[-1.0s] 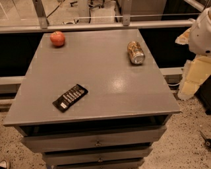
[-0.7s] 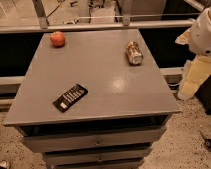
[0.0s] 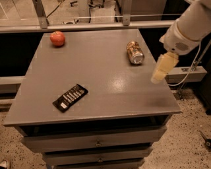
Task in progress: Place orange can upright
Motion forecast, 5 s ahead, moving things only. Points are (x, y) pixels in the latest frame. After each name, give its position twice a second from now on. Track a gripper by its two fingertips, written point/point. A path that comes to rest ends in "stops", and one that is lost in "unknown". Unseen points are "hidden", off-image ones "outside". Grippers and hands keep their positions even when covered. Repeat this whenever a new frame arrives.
orange can: (135, 53) (136, 53) (135, 53) (136, 53) (136, 53) (135, 53) (134, 52) (133, 50) (128, 46) (124, 41) (120, 40)
robot gripper: (154, 81)/(160, 40) (138, 66)/(152, 36) (127, 54)/(145, 32) (120, 50)/(146, 32) (115, 50)/(146, 34) (116, 53)/(147, 39) (119, 52)/(143, 40) (121, 49)/(138, 40) (118, 44)/(129, 35) (115, 37)/(122, 29) (112, 36)/(119, 26)

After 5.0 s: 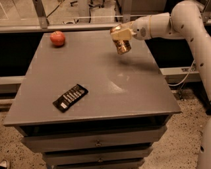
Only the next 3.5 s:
orange can: (120, 40) (121, 42) (123, 45) (126, 49) (128, 50) (128, 50) stops
robot gripper: (112, 36)/(119, 26) (114, 41)/(120, 28) (118, 45)/(121, 30) (121, 49)/(124, 34) (125, 56)/(129, 36) (131, 64)/(133, 35) (141, 62)/(143, 30) (149, 58)/(151, 26)

